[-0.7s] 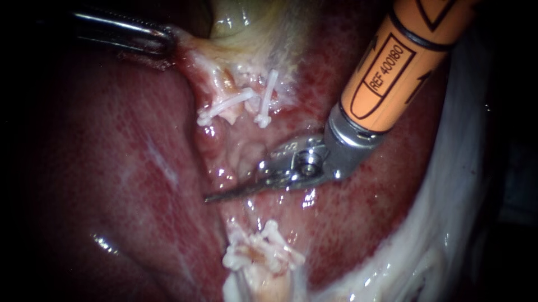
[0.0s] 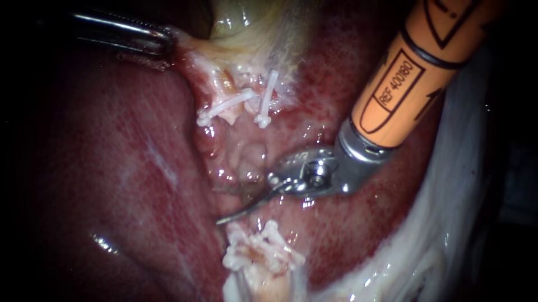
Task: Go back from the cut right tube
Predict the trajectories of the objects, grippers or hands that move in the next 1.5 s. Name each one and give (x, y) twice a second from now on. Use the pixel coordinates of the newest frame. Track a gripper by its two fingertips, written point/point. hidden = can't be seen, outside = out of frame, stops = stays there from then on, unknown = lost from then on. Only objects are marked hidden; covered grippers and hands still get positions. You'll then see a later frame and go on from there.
gallbladder with clipped tube stumps: (245, 55) (245, 55) (247, 56) (255, 61)
left gripper: (178, 39)/(172, 61) (178, 39)/(172, 61) (181, 41)/(174, 63) (200, 69)/(190, 91)
right gripper: (224, 195)/(216, 223) (299, 167)/(300, 209) (341, 148)/(345, 196) (349, 143)/(353, 191)

